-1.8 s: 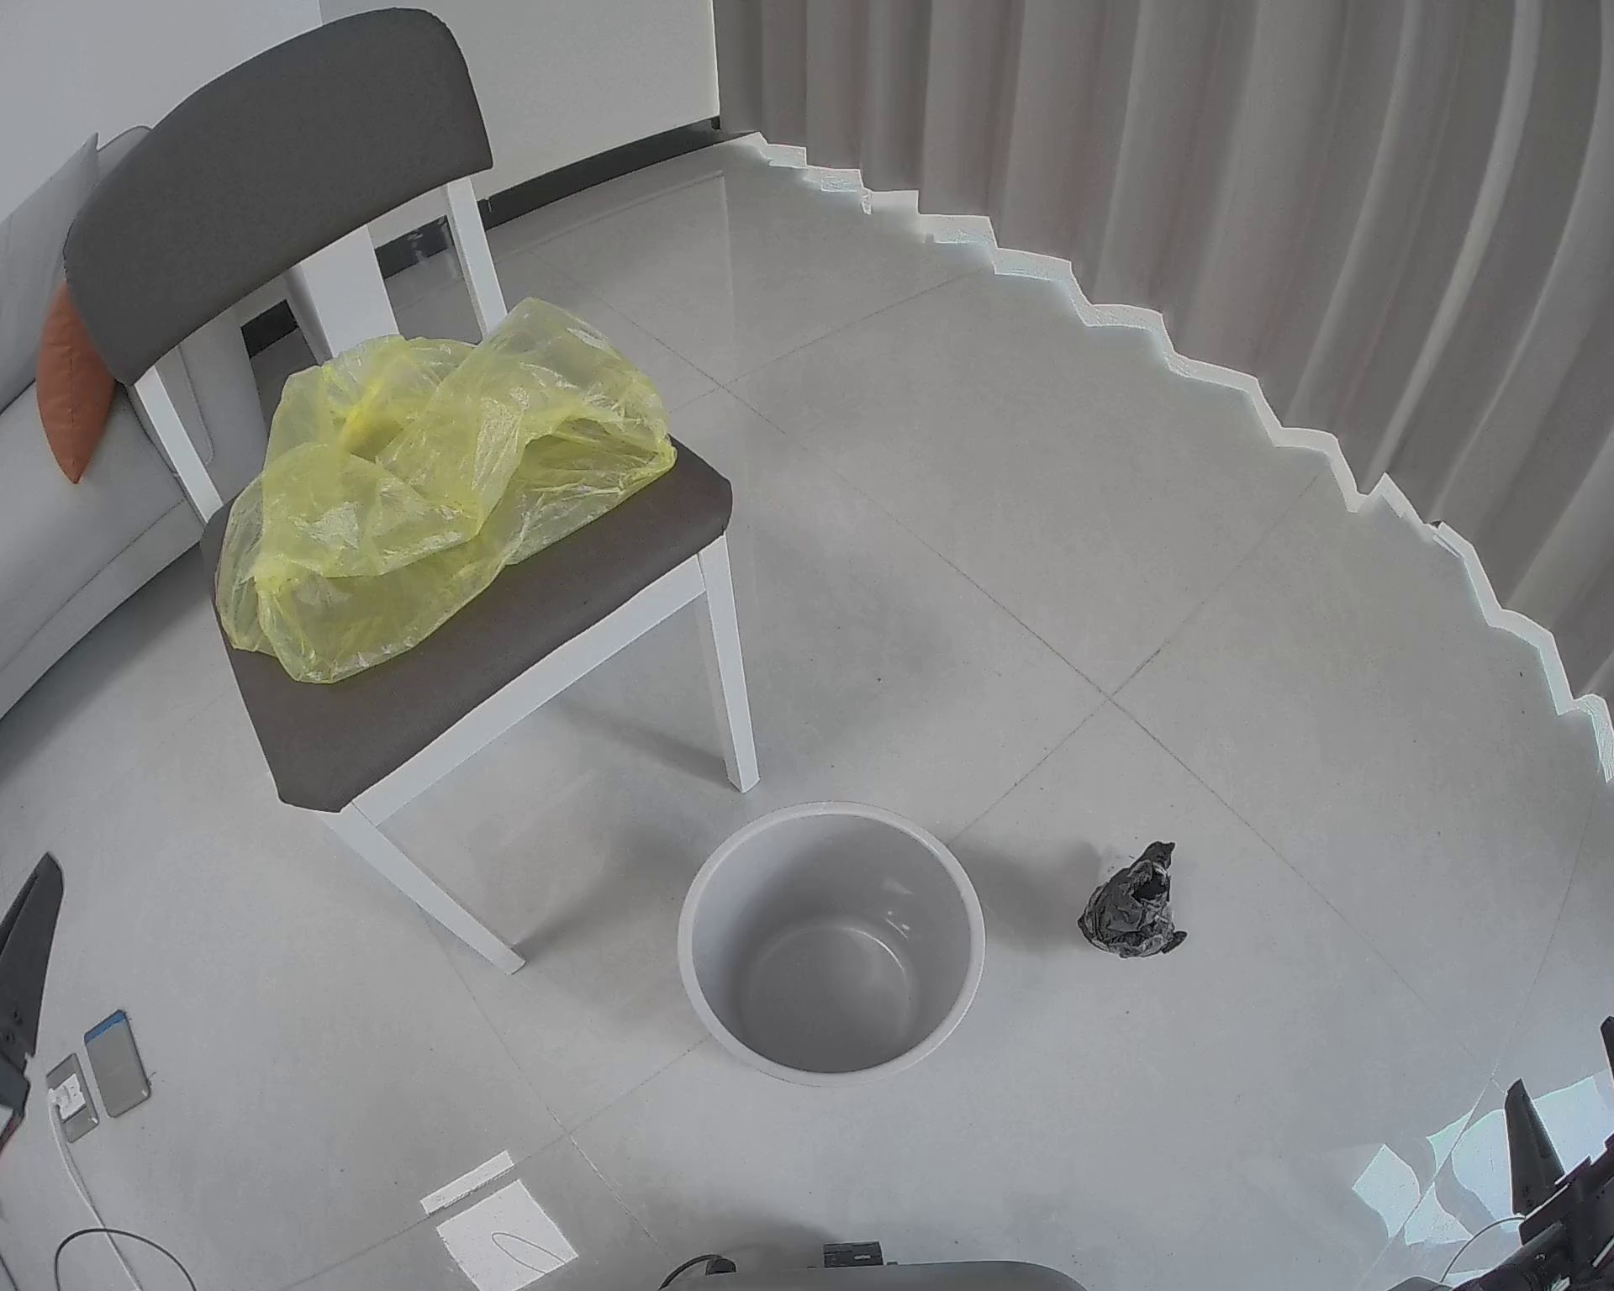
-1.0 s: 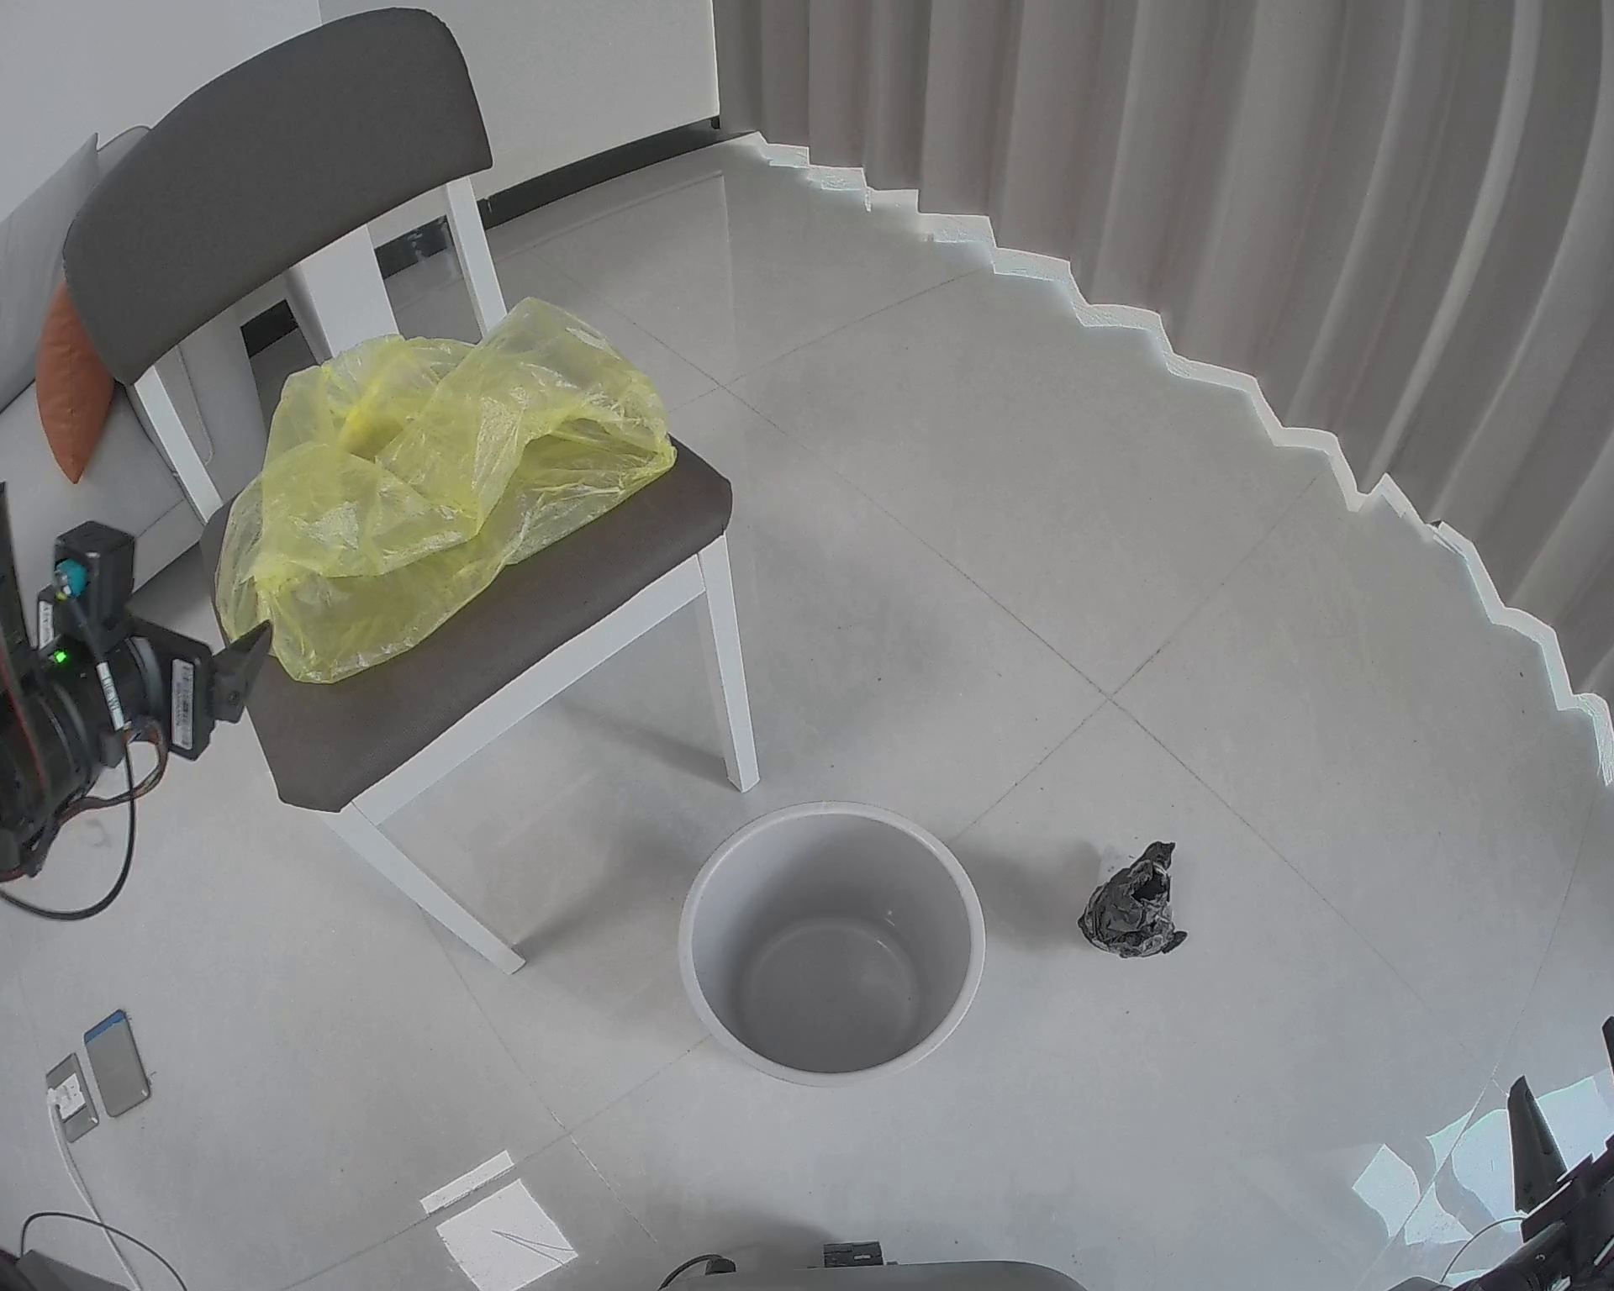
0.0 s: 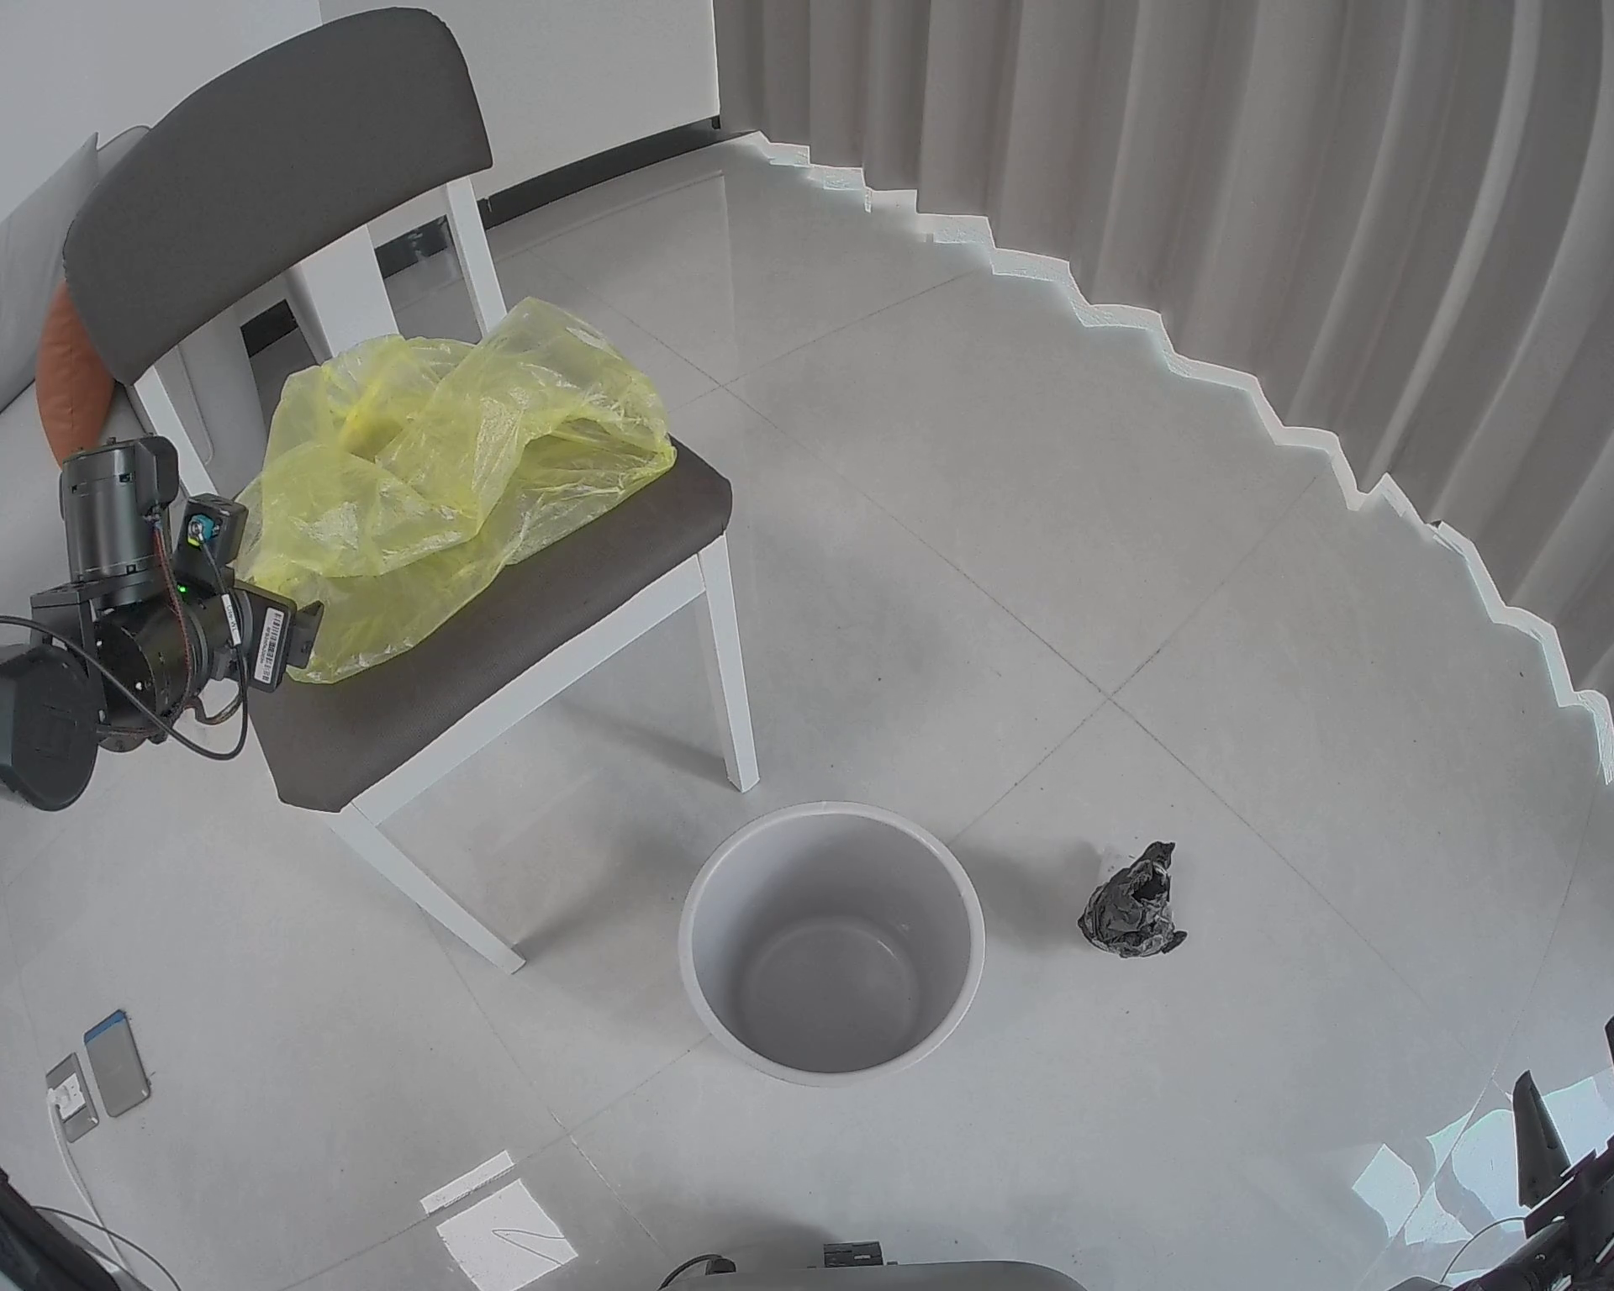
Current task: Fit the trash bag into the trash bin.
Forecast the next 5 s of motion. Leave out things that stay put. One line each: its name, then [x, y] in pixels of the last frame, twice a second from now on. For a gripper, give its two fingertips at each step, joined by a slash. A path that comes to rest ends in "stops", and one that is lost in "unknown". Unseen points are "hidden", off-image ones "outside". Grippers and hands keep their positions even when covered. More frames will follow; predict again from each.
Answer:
yellow plastic trash bag: [439, 484] [439, 484] [450, 477] [496, 456] [676, 503] [848, 531] [966, 512] [1016, 499] [1016, 509] [997, 647] [977, 785]
robot's left gripper: [201, 573]/[316, 620] [212, 560]/[324, 599] [286, 589]/[292, 591] [354, 475]/[361, 476] [647, 394]/[656, 399] [779, 441]/[788, 454] [849, 349]/[859, 363] [914, 267]/[925, 281] [899, 262]/[909, 276] [821, 340]/[832, 347] [736, 719]/[745, 723]
robot's right gripper: [1530, 1072]/[1612, 1023] [1530, 1072]/[1612, 1023] [1531, 1071]/[1612, 1022] outside [1572, 647]/outside [1445, 580]/[1503, 573] [1384, 595]/[1445, 592] [1300, 550]/[1368, 558] [1315, 594]/[1328, 593] [1312, 607]/[1316, 607] [1249, 669]/[1254, 668]

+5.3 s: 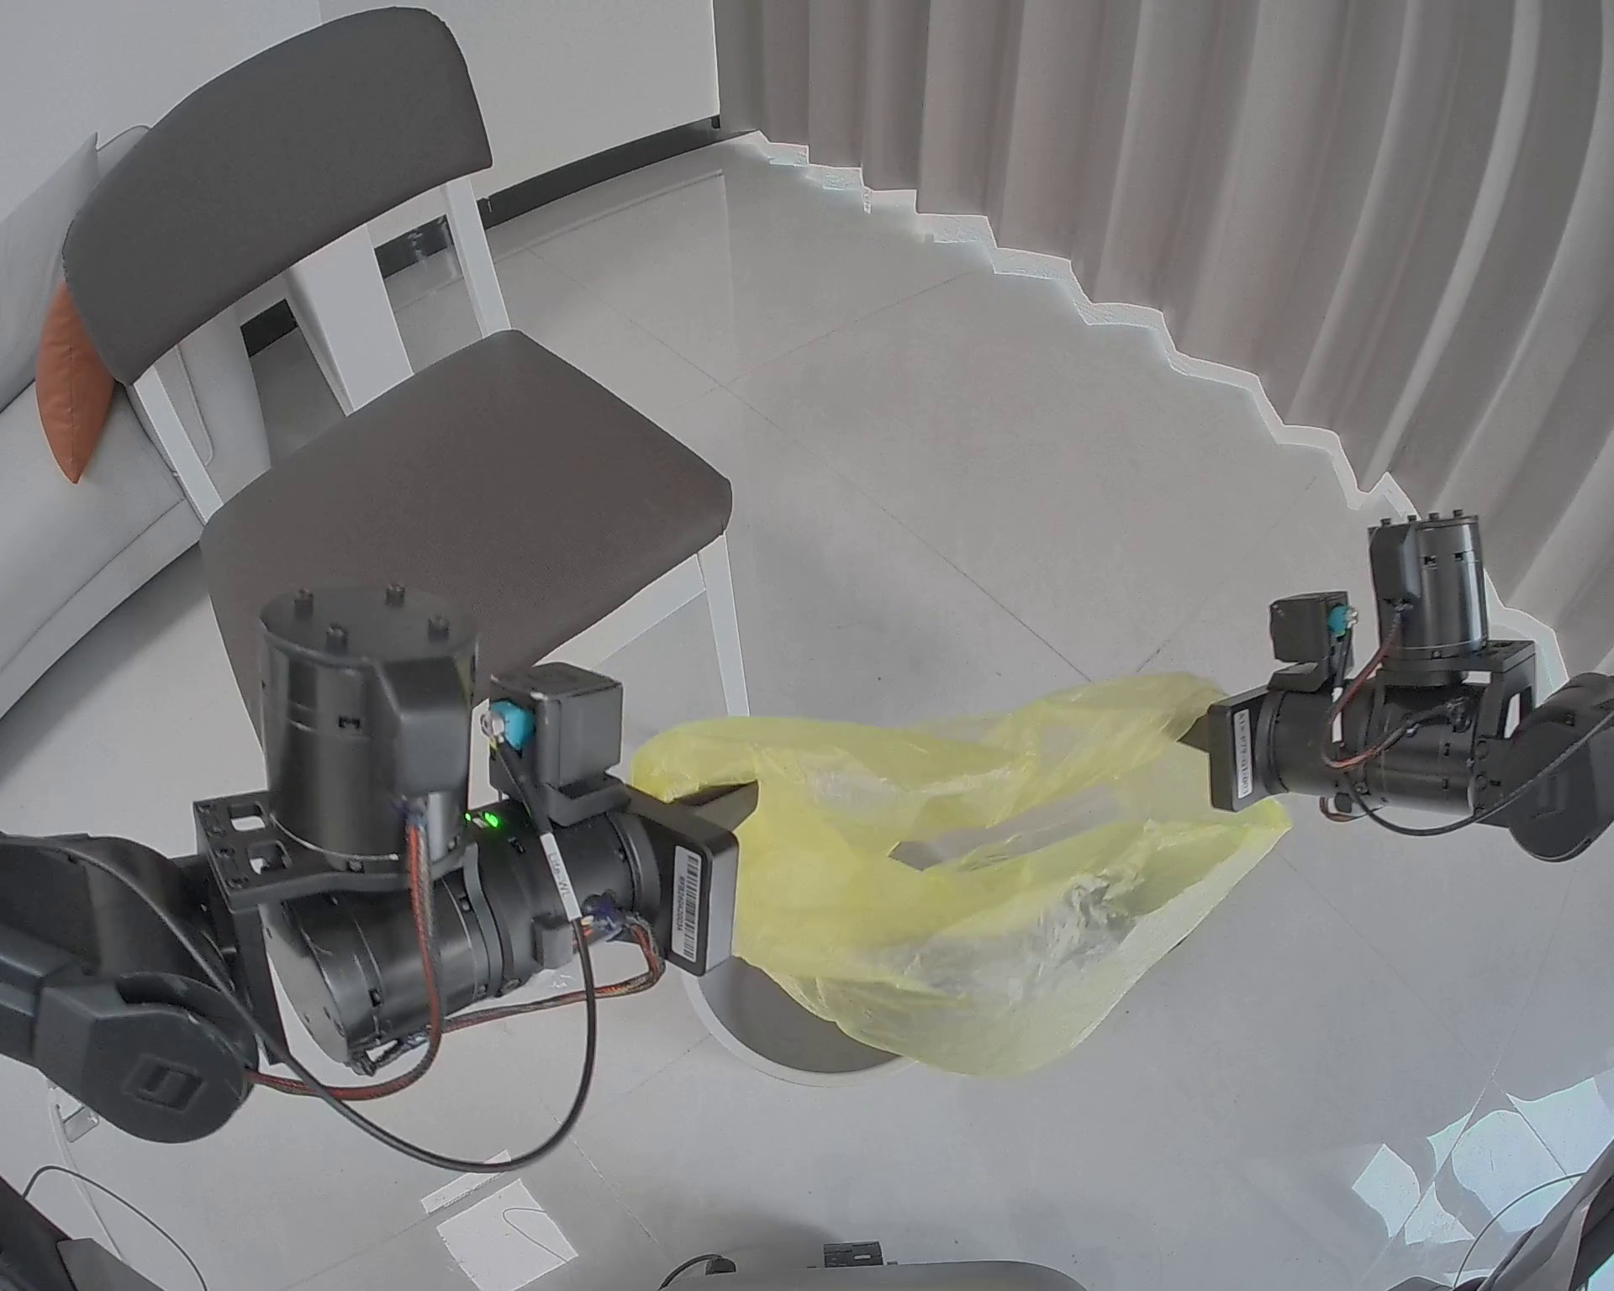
yellow plastic trash bag: [966, 867] [918, 869] [886, 902] [872, 942] [878, 983] [878, 978] [875, 976] [871, 978] [872, 993] [863, 991] [850, 957]
robot's left gripper: [743, 795]/[752, 799] [703, 834]/[711, 837] [685, 868]/[692, 870] [685, 962]/[692, 964] [678, 992]/[685, 994] [696, 963]/[704, 965] [674, 949]/[681, 951] [646, 975]/[653, 976] [654, 1018]/[661, 1020] [637, 1002]/[643, 1004] [641, 957]/[648, 958]
robot's right gripper: [1169, 722]/[1174, 720] [1097, 746]/[1102, 744] [1059, 755]/[1064, 754] [1062, 849]/[1066, 847] [1096, 857]/[1100, 854] [1086, 868]/[1090, 866] [1065, 859]/[1069, 857] [1132, 879]/[1136, 876] [1152, 922]/[1156, 919] [1122, 890]/[1126, 888] [1088, 842]/[1093, 840]

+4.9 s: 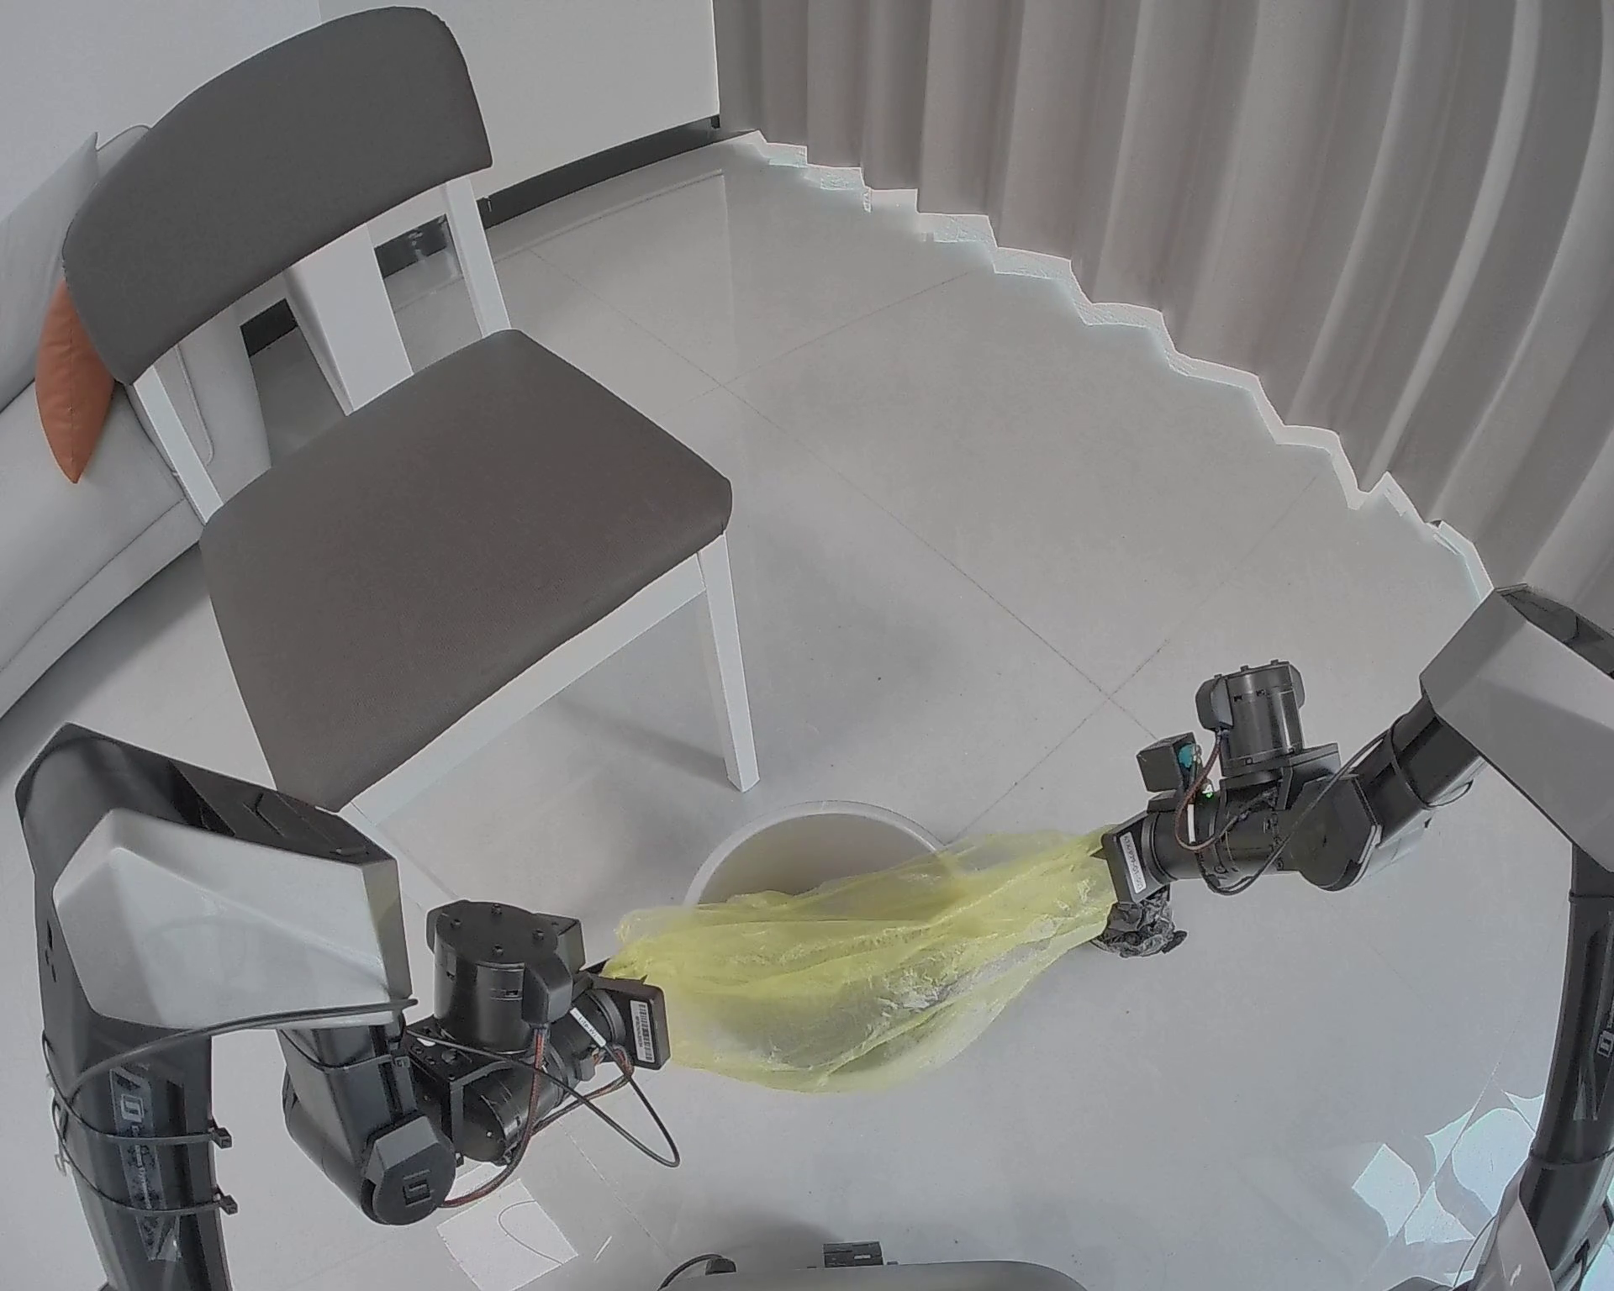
robot's left gripper: [640, 965]/[646, 966] [621, 939]/[627, 939] [641, 967]/[647, 967] [644, 954]/[650, 955] [639, 1006]/[645, 1008] [594, 995]/[711, 1021] [579, 992]/[699, 1020] [579, 979]/[701, 1007] [573, 957]/[696, 983] [573, 941]/[696, 964] [574, 934]/[698, 957]
robot's right gripper: [1091, 846]/[1095, 844] [1076, 828]/[1080, 826] [1049, 869]/[1053, 867] [1045, 888]/[1067, 877] [1095, 875]/[1176, 832] [1082, 830]/[1166, 781] [982, 860]/[1060, 770] [903, 906]/[964, 790] [861, 960]/[914, 843] [846, 956]/[887, 860] [862, 897]/[864, 892]

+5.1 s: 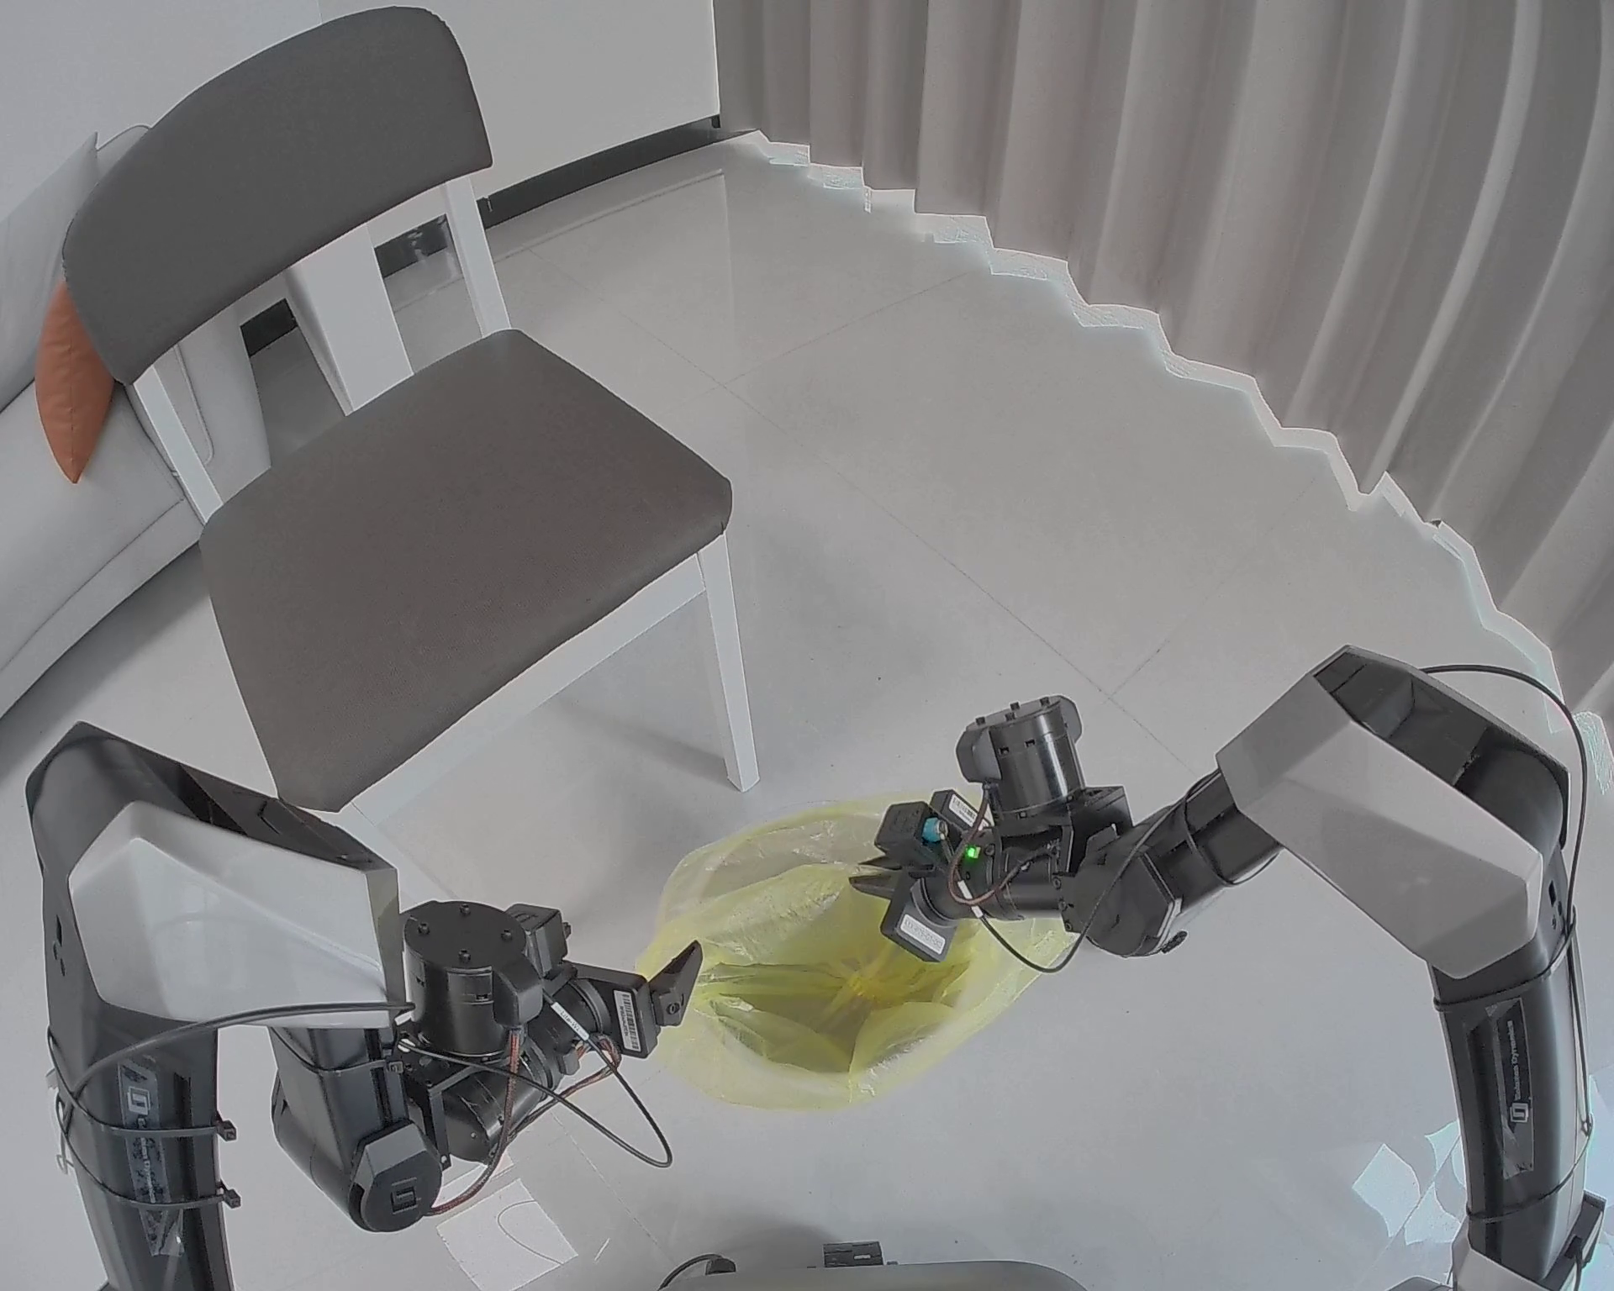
robot's left gripper: [573, 934]/[697, 957] [567, 936]/[691, 957] [563, 944]/[687, 965] [560, 957]/[684, 977] [559, 949]/[682, 966] [568, 935]/[689, 948] [578, 964]/[692, 971] [539, 944]/[653, 947] stops
robot's right gripper: [856, 879]/[858, 874] [817, 770]/[820, 764] [798, 768]/[800, 763] [799, 796]/[806, 780] [768, 805]/[825, 696] [959, 761]/[1051, 708] [1075, 821]/[1160, 803] [1013, 834]/[1096, 814] [1000, 854]/[1044, 841] [991, 873]/[995, 872] [969, 899]/[973, 898]

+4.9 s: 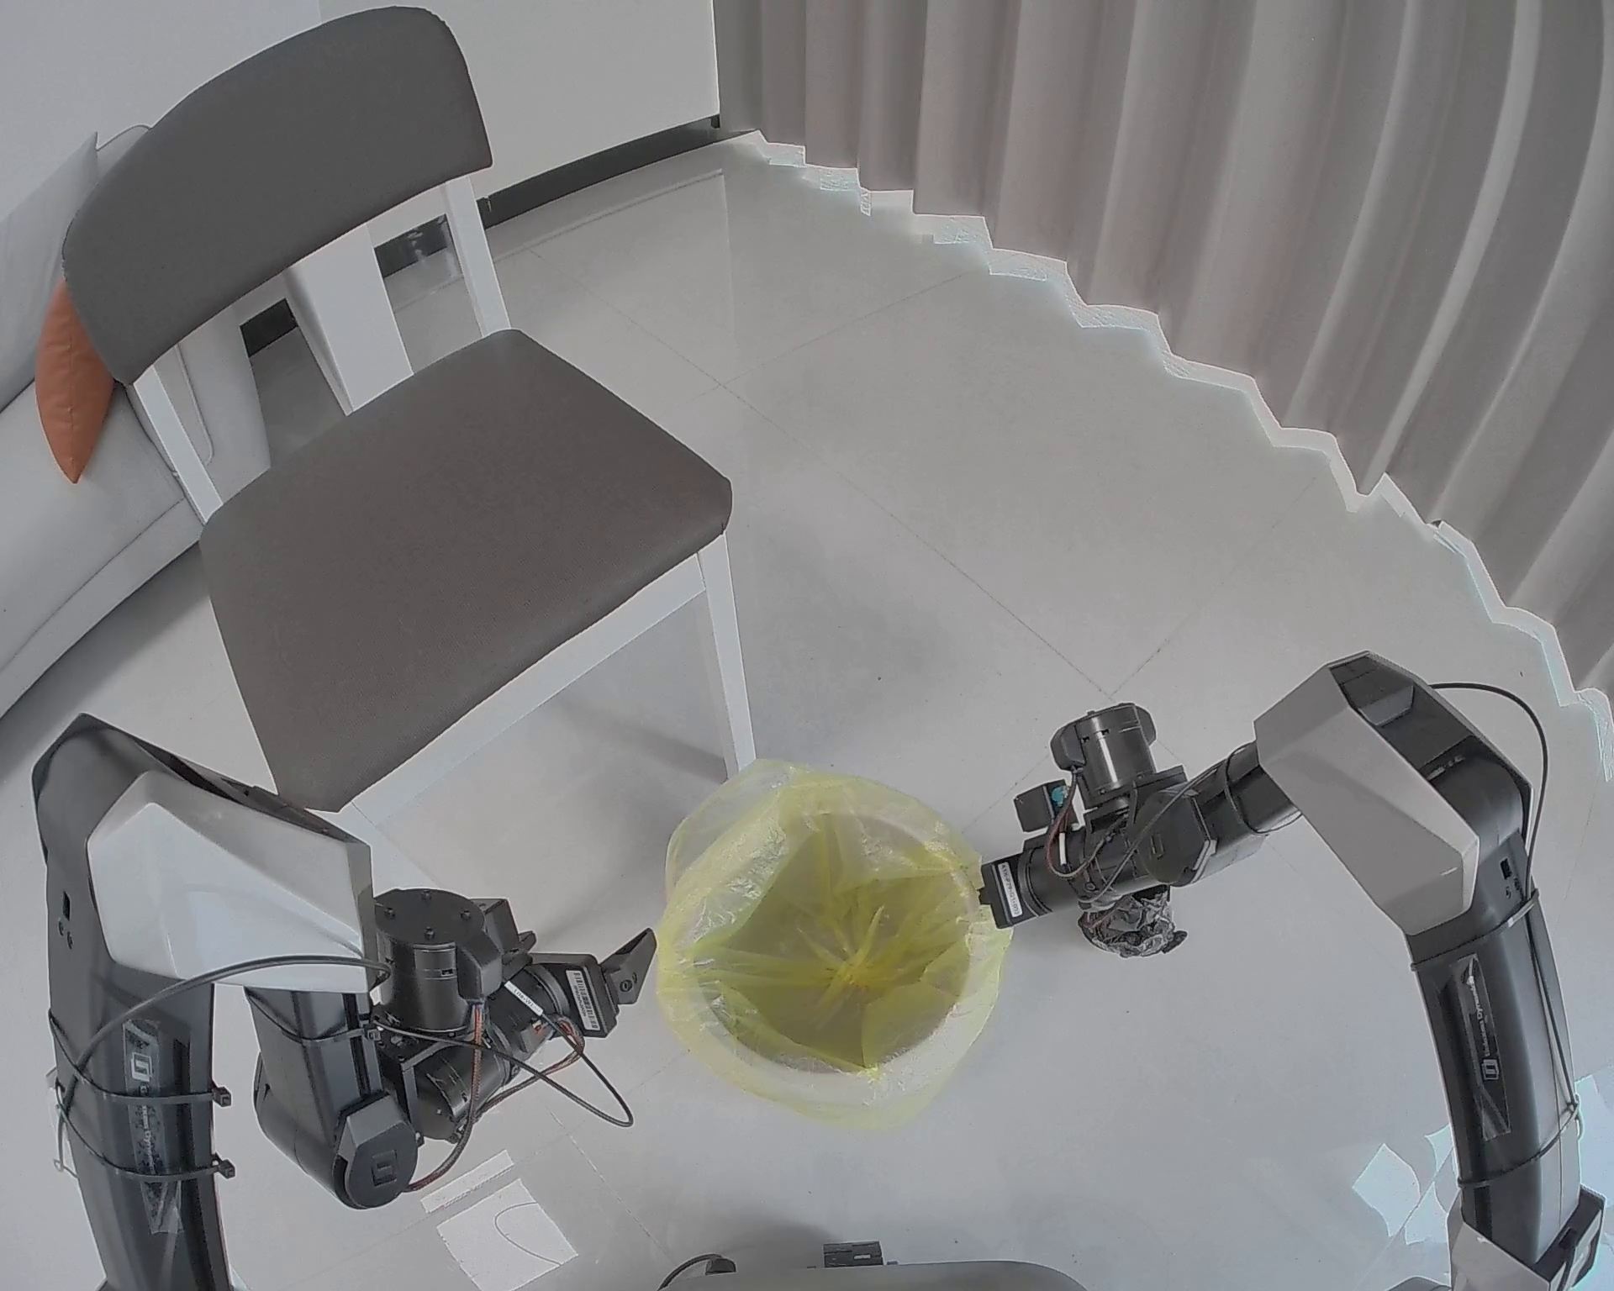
yellow plastic trash bag: [832, 943] [832, 943] [832, 938] [832, 935] [832, 935] [832, 935] [832, 935] [832, 934] [842, 925] [831, 913] [817, 898]
round grey trash bin: [832, 943] [832, 943] [832, 943] [832, 943] [832, 943] [832, 943] [832, 943] [832, 943] [838, 943] [822, 937] [804, 925]
robot's left gripper: [538, 942]/[652, 944] [537, 934]/[650, 935] [531, 929]/[645, 929] [533, 921]/[648, 922] [524, 921]/[641, 922] [513, 922]/[629, 922] [507, 922]/[623, 922] [504, 926]/[620, 924] [503, 938]/[618, 936] [501, 946]/[615, 942] [495, 957]/[610, 953]
robot's right gripper: [972, 900]/[976, 898] [971, 900]/[987, 895] [971, 856]/[1052, 829] [921, 764]/[999, 724] [862, 785]/[931, 734] [824, 812]/[890, 754] [790, 835]/[854, 772] [825, 804]/[828, 801] [861, 836]/[864, 833] [854, 844]/[857, 841] [848, 756]/[851, 753]

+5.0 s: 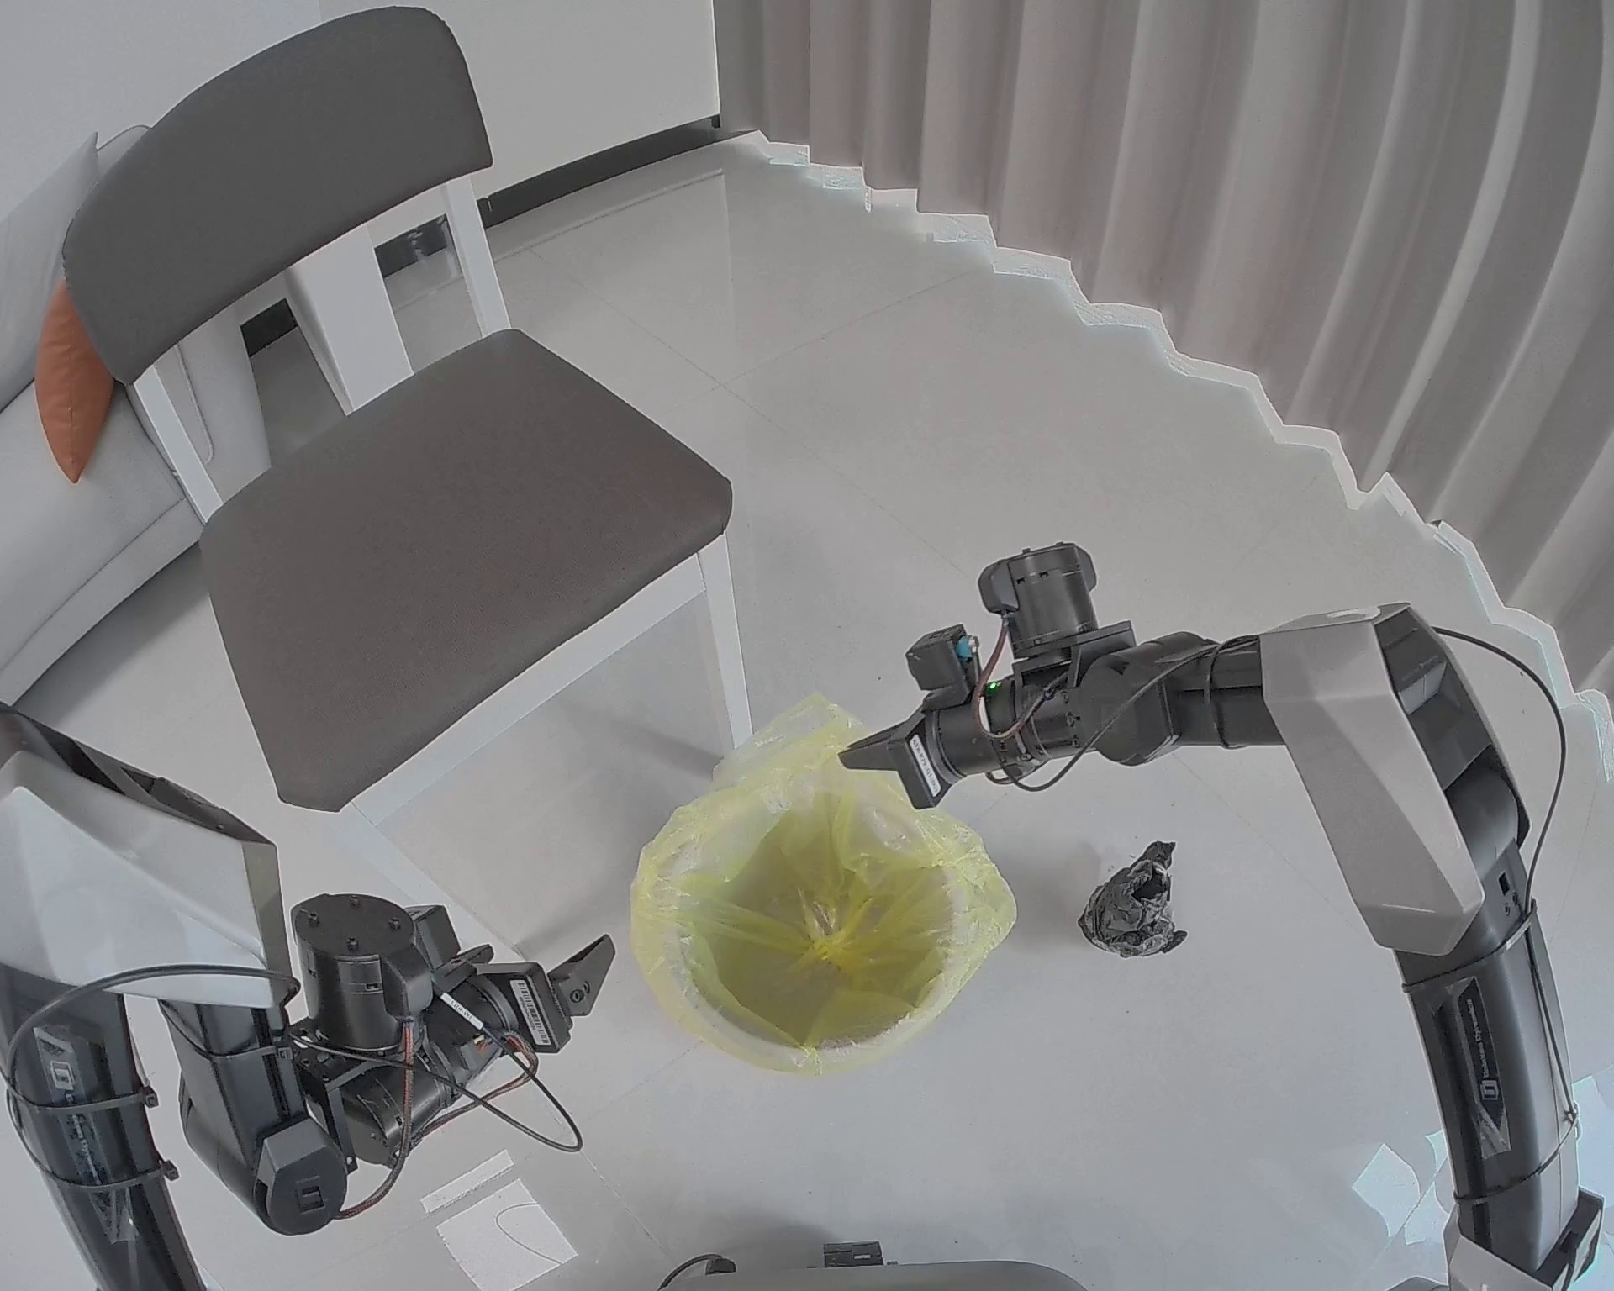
yellow plastic trash bag: [817, 898] [827, 903] [830, 905] [827, 904] [825, 903] [825, 903] [825, 903] [823, 904] [812, 911] [798, 927] [793, 930]
robot's left gripper: [495, 957]/[610, 953] [493, 957]/[608, 954] [489, 963]/[605, 960] [487, 952]/[602, 947] [484, 915]/[597, 899] [480, 900]/[593, 881] [477, 906]/[590, 886] [478, 912]/[591, 893] stops
robot's right gripper: [848, 756]/[851, 753] [904, 769]/[907, 766] [914, 799]/[919, 794] [886, 746]/[950, 695] [960, 726]/[1035, 688] [1050, 832]/[1125, 786] [1005, 883]/[1078, 835] [979, 891]/[1050, 843] [935, 875]/[1004, 830] [941, 975]/[1006, 933] [989, 883]/[1055, 838]

